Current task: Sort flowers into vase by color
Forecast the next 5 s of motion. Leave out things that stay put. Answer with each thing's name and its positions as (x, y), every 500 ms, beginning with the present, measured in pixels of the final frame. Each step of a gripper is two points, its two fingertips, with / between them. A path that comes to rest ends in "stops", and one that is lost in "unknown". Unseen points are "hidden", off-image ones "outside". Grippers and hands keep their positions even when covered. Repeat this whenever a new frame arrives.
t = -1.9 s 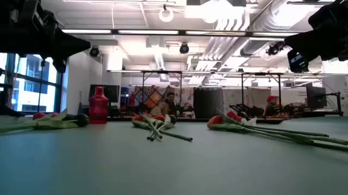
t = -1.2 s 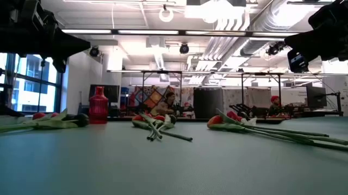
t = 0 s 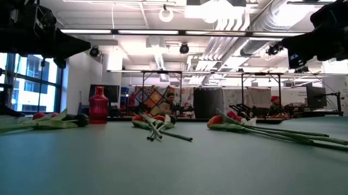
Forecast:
red tulip: (262, 125) (262, 125) (262, 125) (262, 125) (262, 125) (262, 125) (262, 125) (262, 125) (266, 126) (266, 115) (259, 57)
robot's left gripper: (92, 48)/(92, 48) (93, 41)/(93, 41) (94, 28)/(95, 26) (113, 20)/(114, 18) (122, 44)/(124, 41) (114, 63)/(117, 57) (110, 69)/(113, 63) (109, 77)/(113, 72) (109, 84)/(113, 80) (109, 85)/(113, 81) (116, 78)/(120, 73)
robot's right gripper: (280, 44)/(280, 44) (270, 26)/(270, 26) (254, 4)/(254, 4) (257, 24)/(257, 24) (251, 58)/(251, 58) (243, 92)/(251, 97) (242, 113)/(251, 117) (242, 126)/(251, 129) (243, 126)/(244, 127) (234, 105)/(234, 105) (235, 35)/(235, 35)

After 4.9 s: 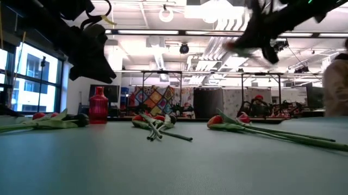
robot's left gripper: (113, 81)/(116, 77) (125, 66)/(128, 59) (156, 20)/(160, 11) (168, 20)/(173, 11) (170, 18)/(174, 8) (170, 16)/(174, 6) (169, 14)/(173, 3) (168, 9)/outside (166, 7)/outside (147, 44)/(153, 36) (142, 65)/(149, 59)
robot's right gripper: (231, 48)/(231, 48) outside outside outside outside outside outside outside outside outside outside

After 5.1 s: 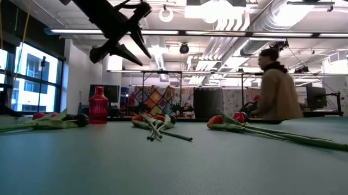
orange tulip: (258, 132) (258, 132) (258, 132) (258, 132) (260, 132) (263, 133) (263, 133) (262, 133) (255, 118) (240, 83) hidden
robot's left gripper: (143, 66)/(150, 60) (143, 72)/(149, 67) (127, 56)/(132, 52) (114, 67)/(118, 64) (105, 90)/(110, 86) (106, 90)/(111, 86) (106, 90)/(111, 86) (106, 90)/(110, 87) (105, 90)/(110, 87) (105, 90)/(110, 87) (108, 88)/(113, 84)
robot's right gripper: outside (234, 16)/(242, 25) (199, 69)/(208, 75) (198, 103)/(209, 106) (217, 116)/(226, 116) (224, 115)/(233, 114) (238, 115)/(248, 115) (250, 126)/(260, 124) (252, 141)/(257, 141) (230, 103)/(230, 103) (238, 10)/(238, 10)

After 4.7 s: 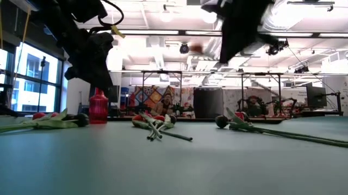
robot's left gripper: (106, 90)/(110, 87) (122, 76)/(127, 70) (135, 54)/(138, 48) (135, 43)/(137, 39) (136, 38)/(138, 34) (134, 35)/(136, 31) (132, 32)/(133, 28) (131, 33)/(133, 29) (132, 35)/(134, 31) (136, 37)/(137, 34) (129, 48)/(131, 45)
robot's right gripper: (223, 62)/(223, 62) outside outside outside outside outside outside outside outside (308, 26)/(300, 36) outside/(328, 82)

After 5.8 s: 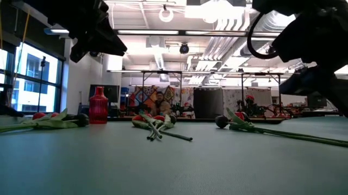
orange tulip: hidden hidden (326, 96) (330, 50) hidden hidden hidden hidden hidden hidden hidden
robot's left gripper: (124, 55)/(126, 52) (123, 55)/(125, 52) (123, 55)/(125, 52) (123, 56)/(125, 53) (123, 56)/(125, 53) (121, 52)/(123, 48) (127, 58)/(130, 54) (131, 65)/(133, 61) (144, 38)/(145, 35) stops
robot's right gripper: outside outside outside (239, 24)/(239, 24) outside outside outside outside outside outside outside

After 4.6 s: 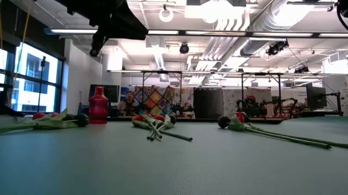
robot's left gripper: (146, 38)/(147, 35) (145, 39)/(147, 36) (145, 39)/(147, 35) (145, 39)/(147, 36) (145, 39)/(147, 36) (145, 39)/(147, 36) (145, 39)/(147, 36) (145, 40)/(147, 37) (145, 42)/(147, 39) (146, 41)/(148, 39) (127, 59)/(129, 56)

